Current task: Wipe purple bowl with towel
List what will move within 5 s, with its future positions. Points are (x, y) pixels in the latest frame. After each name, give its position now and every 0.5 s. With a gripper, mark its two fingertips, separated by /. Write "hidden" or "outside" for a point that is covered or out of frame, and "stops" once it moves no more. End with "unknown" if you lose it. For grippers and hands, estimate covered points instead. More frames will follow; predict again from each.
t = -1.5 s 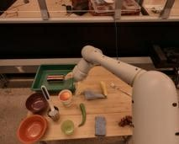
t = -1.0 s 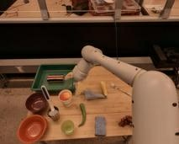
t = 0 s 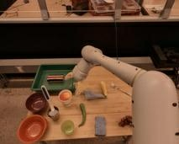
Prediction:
crumpled grey-blue towel: (93, 95) (93, 95) (93, 95) (93, 95) (93, 95) (97, 97) (89, 90) (76, 78) (63, 68) (49, 68) (43, 69)
yellow banana: (104, 89) (104, 89) (104, 89) (104, 89) (104, 89) hidden hidden (93, 85) stops
robot's right gripper: (75, 94)/(65, 80) (75, 94)/(65, 80) (76, 95)/(67, 80) (91, 99)/(84, 84) (95, 105)/(90, 90) (95, 101)/(93, 94) (90, 93)/(89, 92) (76, 79)/(75, 78) (62, 68)/(61, 67) (48, 68)/(47, 67) (47, 68)/(47, 67)

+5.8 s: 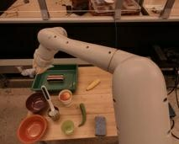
crumpled grey-blue towel: (36, 71) (24, 80) (13, 89) (17, 100) (20, 103) (25, 104) (31, 107) (32, 104) (30, 105) (27, 107) (27, 110)
robot's right gripper: (36, 72)/(35, 70) (30, 74)/(29, 73) (12, 90)/(11, 89) (15, 103)/(13, 102) (18, 105)/(18, 104) (26, 108)/(25, 108) (30, 109)/(30, 108) (30, 105)/(30, 104) (28, 103)/(27, 102) (23, 105)/(22, 104) (23, 113)/(23, 112)

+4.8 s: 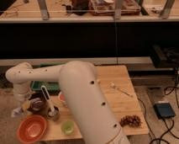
crumpled grey-blue towel: (26, 108) (30, 111) (34, 109) (34, 105) (31, 103) (30, 105) (30, 108) (33, 107) (33, 103) (30, 105) (27, 109)
robot's right gripper: (22, 109)/(21, 108) (28, 113)/(27, 112) (35, 109)/(34, 109) (32, 104)/(31, 103) (30, 102)/(29, 101) (24, 106)/(23, 105) (25, 111)/(24, 110) (35, 107)/(35, 107) (32, 102)/(31, 101) (27, 105)/(27, 104) (21, 109)/(20, 108)

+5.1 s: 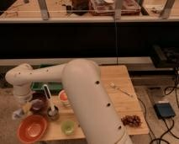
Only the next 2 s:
crumpled grey-blue towel: (26, 110) (32, 110) (34, 106) (32, 101) (27, 100)
robot's right gripper: (22, 110)/(21, 109) (32, 112)/(31, 111) (33, 105)/(33, 104) (32, 100)/(31, 100) (24, 100)/(24, 99)

